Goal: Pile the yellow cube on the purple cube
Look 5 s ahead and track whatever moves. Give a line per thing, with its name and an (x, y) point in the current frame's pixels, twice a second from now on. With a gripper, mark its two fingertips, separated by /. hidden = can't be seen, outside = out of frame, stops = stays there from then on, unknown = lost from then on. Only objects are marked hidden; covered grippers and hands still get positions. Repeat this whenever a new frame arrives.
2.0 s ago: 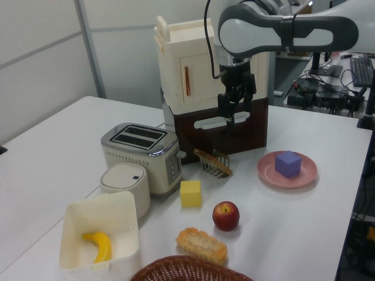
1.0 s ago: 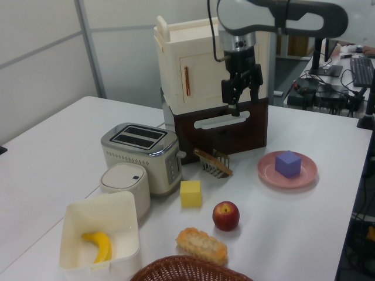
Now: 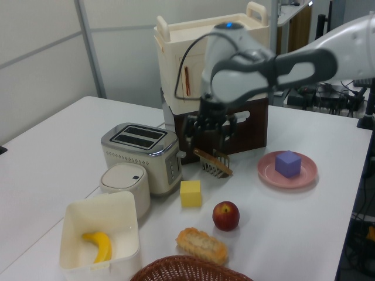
yellow cube: (190, 194) (190, 194) (190, 194) (190, 194) (190, 194) (190, 194) (190, 194) (190, 194) (202, 179) (246, 140) (279, 115)
gripper: (221, 145)/(193, 146) (206, 161)/(178, 158) (205, 169)/(178, 168) (204, 176)/(177, 176) (202, 183)/(175, 184) (202, 185)/(175, 186) (203, 187)/(176, 189) (199, 192)/(181, 194) (207, 176)/(190, 180) (251, 133)/(235, 143) (286, 109)/(273, 118)

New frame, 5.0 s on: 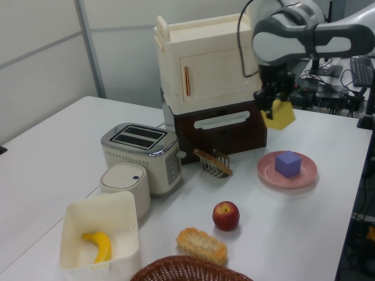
yellow cube: (278, 115) (283, 121) (281, 137) (282, 142) (284, 146) (286, 148) (289, 149) stops
gripper: (284, 109)/(271, 118) (289, 116)/(277, 123) (287, 133)/(275, 140) (284, 138)/(272, 144) (289, 141)/(278, 147) (292, 143)/(280, 149) (295, 144)/(284, 151) (296, 145)/(285, 151) (296, 144)/(283, 151) (298, 141)/(280, 151) (291, 118)/(271, 127)

